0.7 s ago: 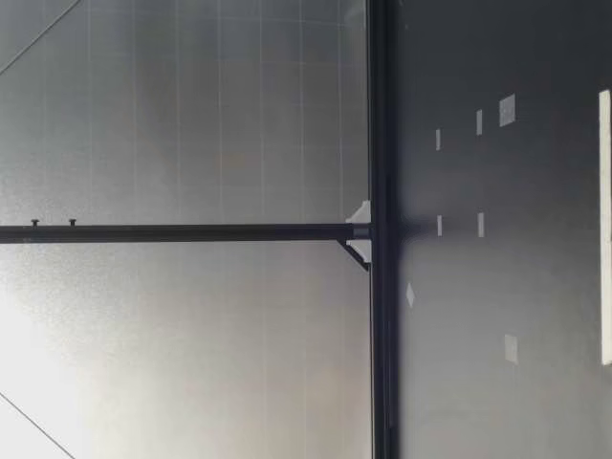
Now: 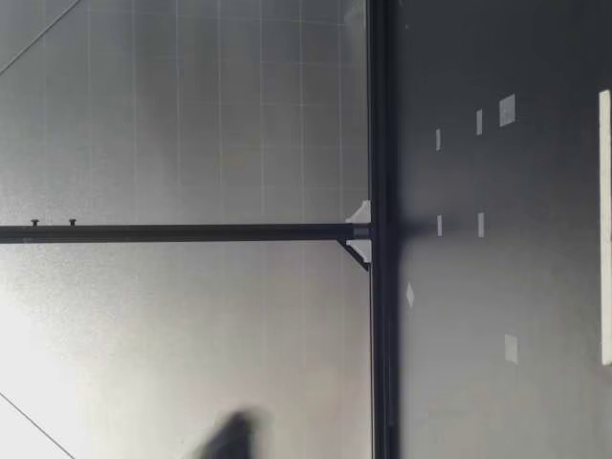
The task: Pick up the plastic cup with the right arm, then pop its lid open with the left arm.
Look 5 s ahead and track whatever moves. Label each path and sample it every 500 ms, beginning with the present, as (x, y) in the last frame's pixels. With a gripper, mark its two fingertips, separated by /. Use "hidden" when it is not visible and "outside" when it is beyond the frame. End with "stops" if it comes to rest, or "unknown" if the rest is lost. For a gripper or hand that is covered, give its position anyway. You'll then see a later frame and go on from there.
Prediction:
translucent plastic cup: hidden hidden hidden hidden hidden hidden (467, 65) (352, 99) (409, 117) (364, 108) (282, 94)
clear round plastic lid: hidden hidden hidden hidden hidden hidden (437, 85) (321, 110) (358, 98) (453, 120) (551, 153)
left gripper: outside outside outside outside outside outside (406, 279)/(421, 271) (247, 211)/(365, 203) (146, 210)/(294, 193) (201, 215)/(307, 206) (289, 216)/(340, 221)
right gripper: outside outside outside outside outside outside (497, 40)/(452, 53) (386, 90)/(347, 87) (455, 120)/(412, 107) (408, 114)/(384, 119) (319, 100)/(321, 131)

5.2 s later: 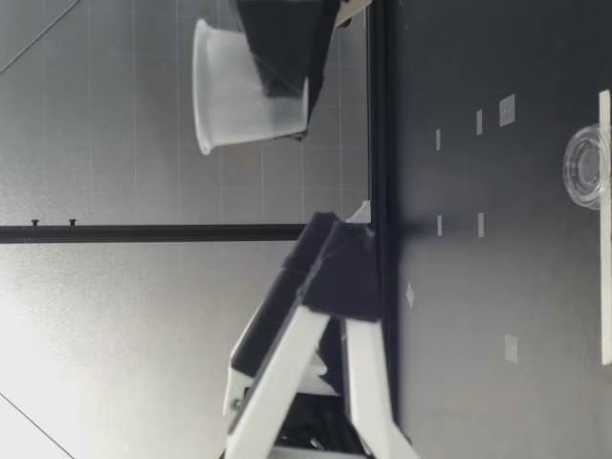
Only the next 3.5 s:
translucent plastic cup: (249, 88) (272, 92) (272, 92) (281, 94) (297, 97) (311, 101) (320, 103) (322, 103)
right gripper: (284, 95)/(295, 136) (309, 97)/(317, 138) (309, 97)/(317, 138) (319, 99)/(325, 139) (336, 101)/(339, 141) (351, 104)/(352, 142) (361, 105)/(360, 142) (363, 105)/(362, 142)

